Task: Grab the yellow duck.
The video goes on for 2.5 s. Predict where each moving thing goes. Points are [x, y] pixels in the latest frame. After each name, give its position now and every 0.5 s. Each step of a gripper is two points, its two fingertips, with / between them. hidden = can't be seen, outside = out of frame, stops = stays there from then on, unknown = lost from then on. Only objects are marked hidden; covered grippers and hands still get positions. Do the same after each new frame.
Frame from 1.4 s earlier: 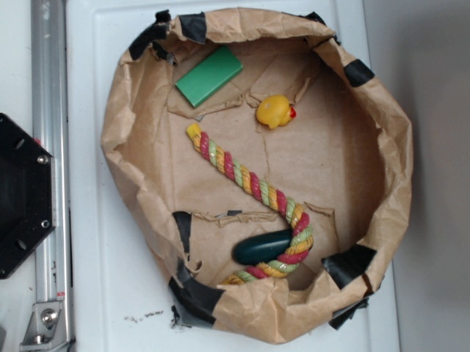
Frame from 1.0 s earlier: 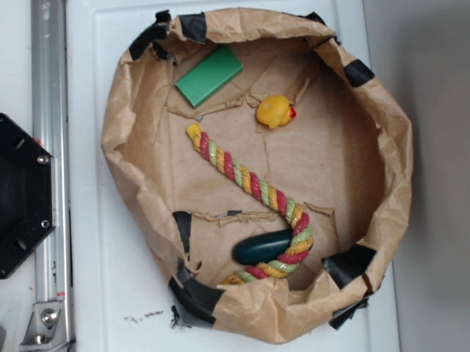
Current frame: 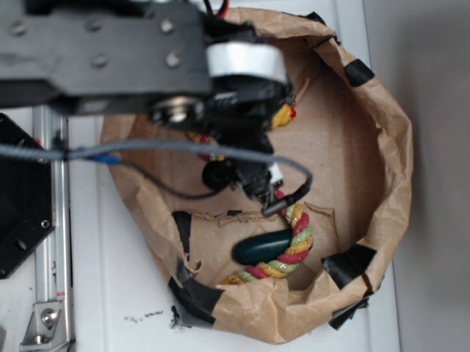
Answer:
yellow rubber duck: [275, 111] [275, 111] hidden [281, 109] [296, 94] [277, 91]
black robot gripper: [242, 176]/[220, 103] [247, 169]/[226, 97] [285, 153]/[266, 84] [288, 131]/[276, 91] [304, 111]/[292, 79] [286, 108]/[273, 75]

